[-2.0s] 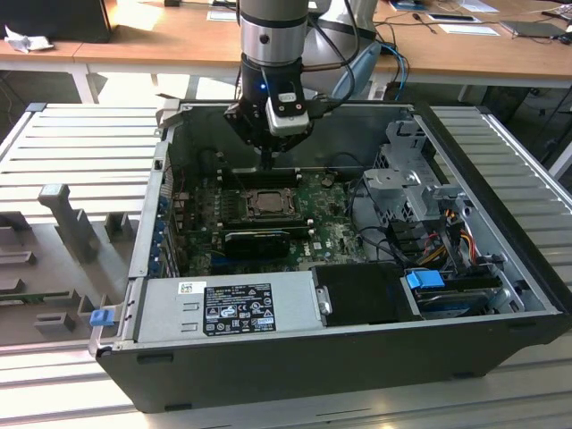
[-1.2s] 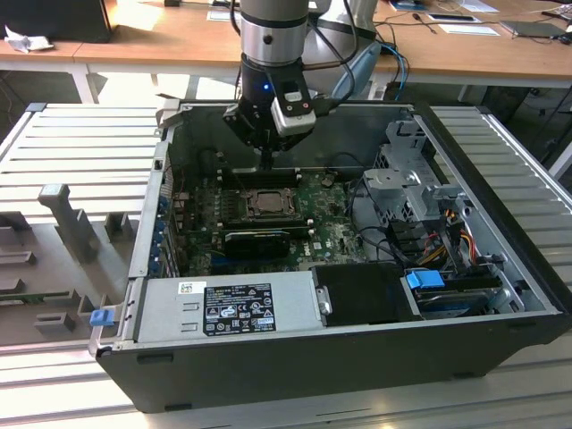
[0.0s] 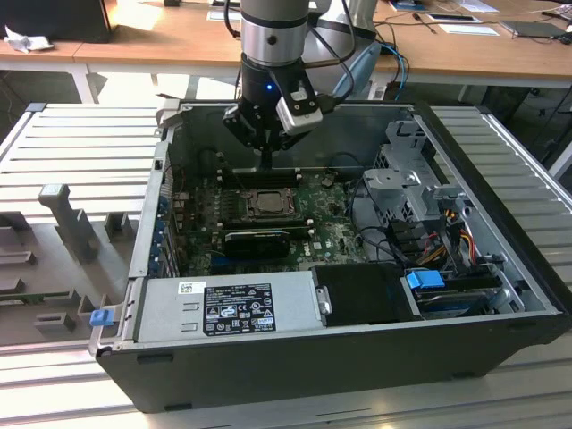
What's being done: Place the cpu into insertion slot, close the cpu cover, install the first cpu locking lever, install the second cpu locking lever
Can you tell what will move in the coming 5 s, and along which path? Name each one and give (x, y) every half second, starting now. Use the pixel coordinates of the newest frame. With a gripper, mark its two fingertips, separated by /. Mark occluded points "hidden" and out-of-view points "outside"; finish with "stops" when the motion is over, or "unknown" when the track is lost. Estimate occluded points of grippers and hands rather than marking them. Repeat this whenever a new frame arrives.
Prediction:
gripper: (267, 168)/(266, 168) (266, 168)/(266, 168) (266, 168)/(266, 168) (265, 168)/(265, 168) (265, 168)/(265, 168) (263, 168)/(263, 168) (257, 169)/(256, 169) (253, 172)/(253, 172) (236, 175)/(236, 175) (225, 179)/(225, 179) (224, 179)/(223, 179)

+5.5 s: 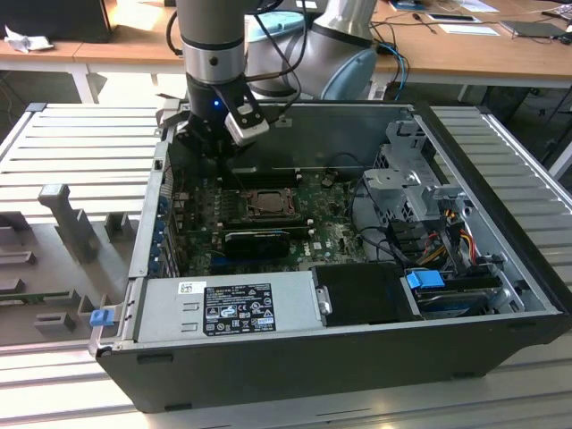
thin metal CPU locking lever: (235, 176) (235, 176) (235, 176) (237, 175) (240, 174) (248, 177) (256, 179) (265, 181) stops
gripper: (223, 176)/(222, 176) (222, 174)/(222, 174) (222, 172)/(221, 172) (223, 171)/(222, 171) (229, 171)/(229, 171) (233, 171)/(233, 171) (240, 171)/(239, 171) (250, 170)/(249, 171) (260, 170)/(260, 170) (260, 172)/(260, 172) (261, 175)/(261, 175)

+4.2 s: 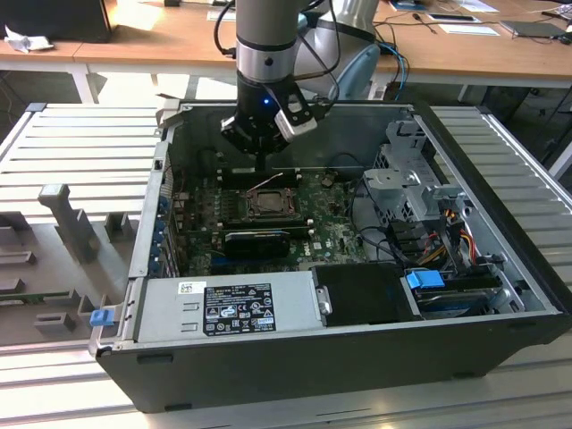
gripper: (260, 170)/(260, 170) (260, 174)/(260, 174) (263, 176)/(263, 176) (264, 178)/(263, 178) (265, 178)/(265, 178) (266, 180)/(266, 180) (270, 181)/(270, 181) (273, 182)/(273, 182) (276, 183)/(276, 183) stops

